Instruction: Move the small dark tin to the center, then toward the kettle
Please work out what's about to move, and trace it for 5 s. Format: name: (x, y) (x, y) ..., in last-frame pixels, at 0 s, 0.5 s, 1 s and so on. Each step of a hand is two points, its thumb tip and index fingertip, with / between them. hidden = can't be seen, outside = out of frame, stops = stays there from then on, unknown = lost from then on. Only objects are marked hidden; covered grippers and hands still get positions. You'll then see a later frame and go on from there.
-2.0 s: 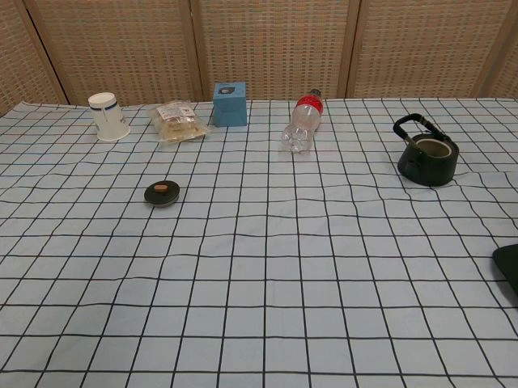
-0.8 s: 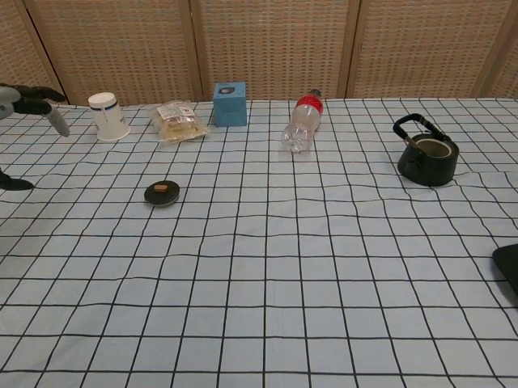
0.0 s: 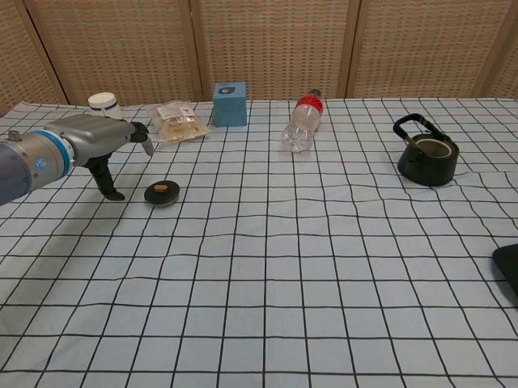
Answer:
small dark round lid with wooden knob: (162, 193) (162, 193) (162, 193) (172, 180) (206, 167) (277, 171) (278, 188) stops
left robot hand: (124, 198)/(151, 155) (142, 208)/(166, 173) (151, 213)/(173, 179) (164, 195)/(184, 168) (198, 181)/(218, 154) (268, 188)/(287, 160) (257, 188)/(285, 126) (150, 145)/(180, 64) outside outside outside

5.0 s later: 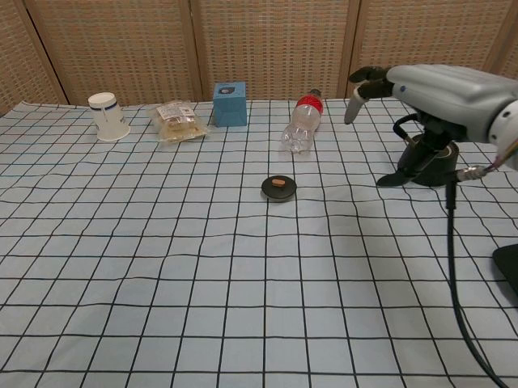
small dark round lid with wooden knob: (278, 188) (278, 188) (278, 188) (278, 188) (278, 188) (278, 188) (279, 191) (278, 183) (326, 144) (406, 113) (443, 120)
right robot hand: (378, 183)/(347, 123) (333, 196)/(309, 147) (315, 202)/(296, 161) (291, 202)/(276, 167) (288, 203)/(274, 171) (290, 206)/(276, 175) (289, 205)/(278, 179) (288, 197)/(278, 171) (335, 159)/(324, 130) (414, 128)/(405, 99) (450, 134)/(442, 106)

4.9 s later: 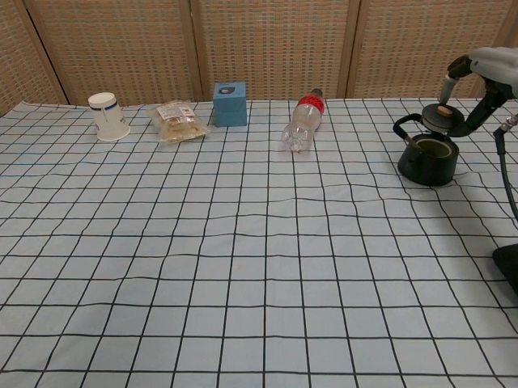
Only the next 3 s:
small dark round lid with wooden knob: (443, 119) (443, 124) (437, 136) (434, 140) (433, 145) stops
right robot hand: (450, 133)/(442, 105) (450, 138)/(444, 111) (444, 150)/(438, 123) (444, 150)/(436, 120) (446, 147)/(436, 112) (458, 150)/(447, 115) (502, 178)/(475, 98)

